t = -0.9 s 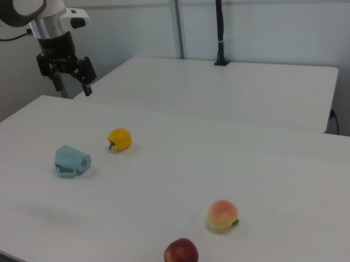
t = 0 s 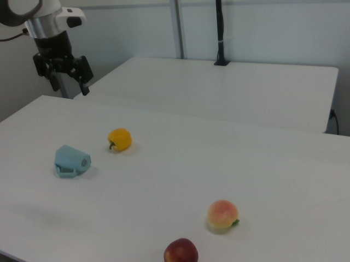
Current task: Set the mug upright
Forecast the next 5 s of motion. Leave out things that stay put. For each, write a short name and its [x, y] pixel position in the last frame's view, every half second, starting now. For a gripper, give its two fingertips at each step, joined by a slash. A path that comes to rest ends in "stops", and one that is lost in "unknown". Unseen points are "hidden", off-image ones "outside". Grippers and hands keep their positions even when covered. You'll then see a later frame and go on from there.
light blue mug: [72, 161] [72, 161] [72, 161] [72, 161] [72, 161] [74, 160] [77, 159] [80, 157] [90, 152] [102, 146] [114, 145]
gripper: [86, 94]/[60, 90] [67, 97]/[44, 98] [64, 114]/[48, 117] [61, 133]/[51, 136] [67, 146]/[59, 150] [73, 150]/[67, 156] [80, 156]/[77, 160] [87, 155]/[86, 156] [81, 142]/[80, 142] [98, 133]/[96, 133] [128, 143]/[126, 143]

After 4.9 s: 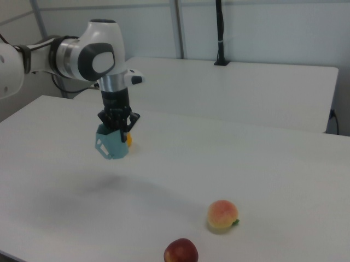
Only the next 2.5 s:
light blue mug: [112, 141] [125, 165] [128, 168] stops
gripper: [124, 141]/[122, 141] [139, 164]/[137, 164] [143, 170]/[137, 170] [149, 142]/[125, 139] [108, 102]/[82, 95] [94, 91]/[68, 83]

